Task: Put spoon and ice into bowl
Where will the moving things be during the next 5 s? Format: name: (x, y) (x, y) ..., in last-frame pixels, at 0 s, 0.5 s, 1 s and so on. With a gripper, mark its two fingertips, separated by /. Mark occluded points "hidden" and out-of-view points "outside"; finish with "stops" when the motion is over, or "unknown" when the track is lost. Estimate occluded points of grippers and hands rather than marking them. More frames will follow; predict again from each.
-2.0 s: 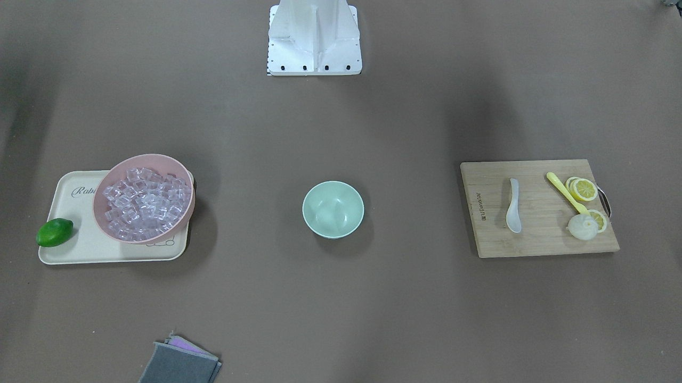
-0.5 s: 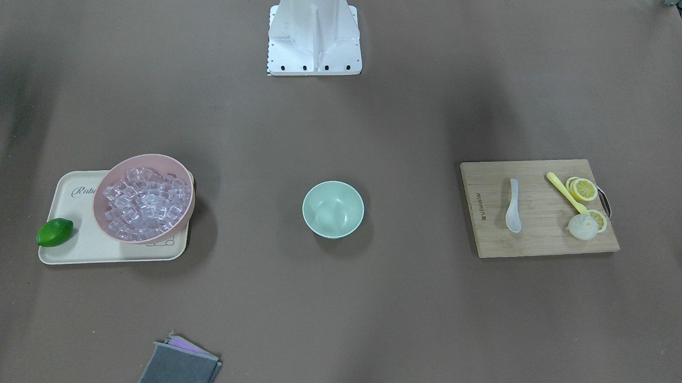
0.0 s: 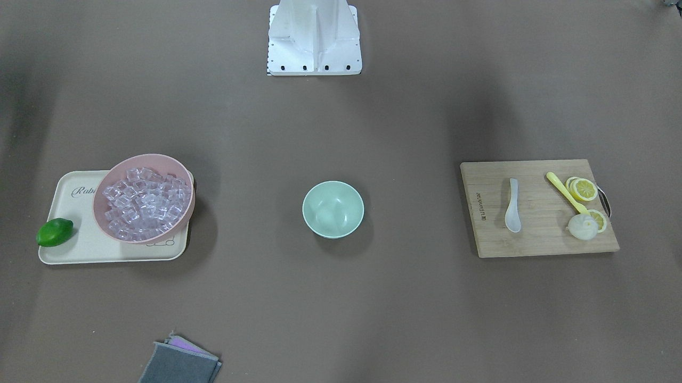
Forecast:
robot's left gripper: outside outside outside outside outside outside outside outside/(664, 153) (648, 178)/(605, 169) (576, 185)/(538, 172) (549, 192)/(511, 179)

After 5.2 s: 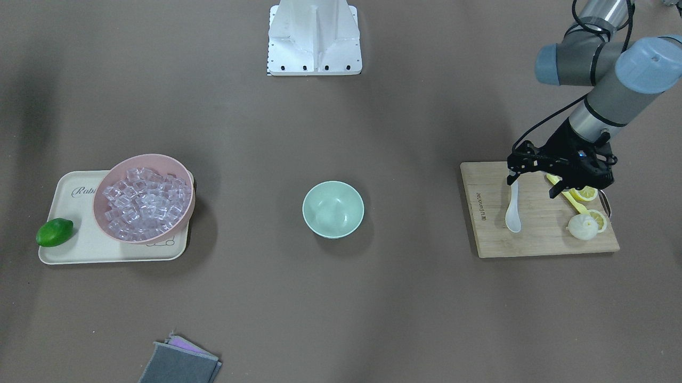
white ceramic spoon: (514, 209) (514, 209) (514, 209) (514, 209) (514, 209) (513, 209) (511, 209) (509, 209) (496, 207) (478, 204) (460, 201)
robot's left gripper: (548, 195)/(509, 183) (534, 198)/(495, 186) (535, 201)/(498, 191) (528, 203)/(504, 197) (526, 203)/(506, 198) (520, 201)/(503, 196) (513, 198)/(503, 196) (511, 197)/(505, 195) (507, 191)/(501, 189) (481, 188)/(475, 187) (454, 185)/(448, 184)
robot's right gripper: outside outside outside outside outside outside outside outside outside outside (49, 167)/(0, 172)

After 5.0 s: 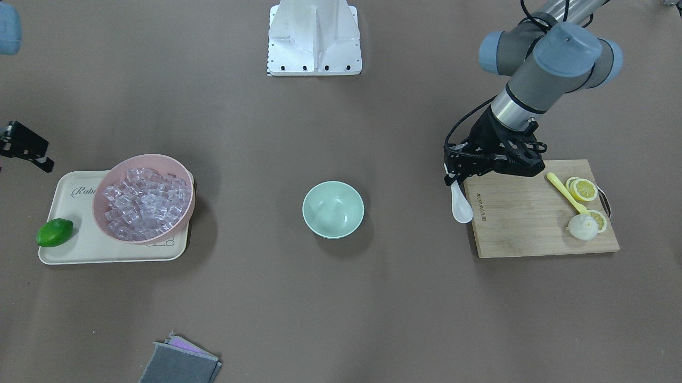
white ceramic spoon: (459, 201) (454, 200) (448, 199) (442, 198) (441, 197) (440, 196) (440, 196) (440, 196) (409, 193) (376, 190) (351, 193)
clear ice cube: (149, 200) (149, 200) (149, 200) (149, 200) (149, 200) (149, 200) (149, 200) (149, 200) (155, 195) (161, 191) (167, 188)
robot's left gripper: (453, 185)/(447, 184) (441, 184)/(435, 183) (437, 183)/(431, 182) (437, 183)/(431, 182) (435, 182)/(429, 181) (435, 181)/(429, 180) (435, 181)/(429, 180) (434, 181)/(428, 180) (431, 180)/(425, 179) (381, 171)/(374, 170) (342, 181)/(336, 180)
robot's right gripper: (52, 168)/(3, 173) (122, 175)/(75, 177) (149, 183)/(104, 184) (165, 203)/(123, 203) (164, 205)/(123, 204) (169, 202)/(131, 200) (169, 201)/(137, 200) (162, 201)/(148, 201) (160, 200)/(146, 200) (170, 190)/(156, 189) (179, 189)/(165, 188)

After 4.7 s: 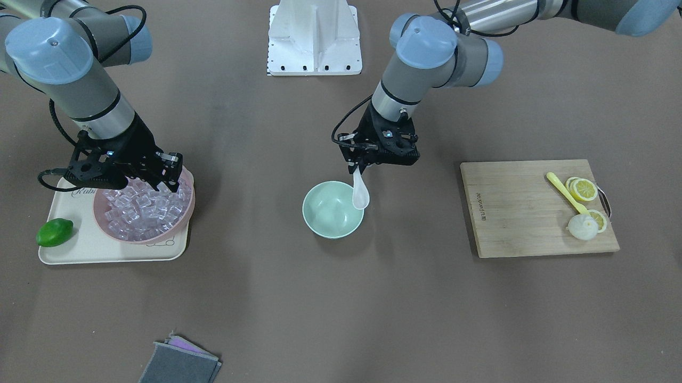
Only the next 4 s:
white ceramic spoon: (360, 188) (343, 198) (338, 200) (336, 200) stops
clear ice cube: (164, 188) (169, 188) (200, 191) (233, 194) (269, 201) (294, 211) (318, 220) (337, 227) (339, 228)
robot's left gripper: (356, 174)/(350, 174) (339, 184)/(333, 184) (350, 183)/(325, 182) (389, 180)/(351, 174) (468, 190)/(428, 179) (515, 195)/(473, 183) (519, 196)/(478, 185) (521, 196)/(479, 185) (534, 199)/(491, 187)
robot's right gripper: (176, 189)/(162, 188) (180, 189)/(167, 188) (191, 188)/(177, 187) (229, 191)/(215, 189) (277, 204)/(264, 201) (322, 208)/(309, 205) (342, 205)/(329, 202) (351, 203)/(326, 198) (309, 184)/(268, 175)

